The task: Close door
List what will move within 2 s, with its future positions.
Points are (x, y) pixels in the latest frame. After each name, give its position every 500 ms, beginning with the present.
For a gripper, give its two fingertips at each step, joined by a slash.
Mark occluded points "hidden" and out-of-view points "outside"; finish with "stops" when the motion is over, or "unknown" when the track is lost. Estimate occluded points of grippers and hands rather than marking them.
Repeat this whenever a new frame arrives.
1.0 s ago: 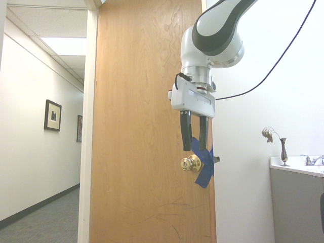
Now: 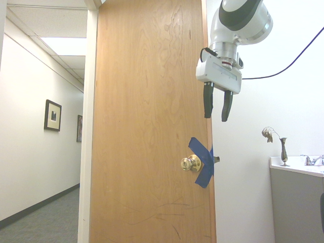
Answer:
wooden door with brass knobs: (152, 124) (142, 124) (133, 124) (113, 124) (50, 121)
robot gripper: (208, 117)/(224, 121) (192, 120)/(211, 123) (177, 123)/(197, 126) (160, 123)/(181, 126) (134, 117)/(159, 121)

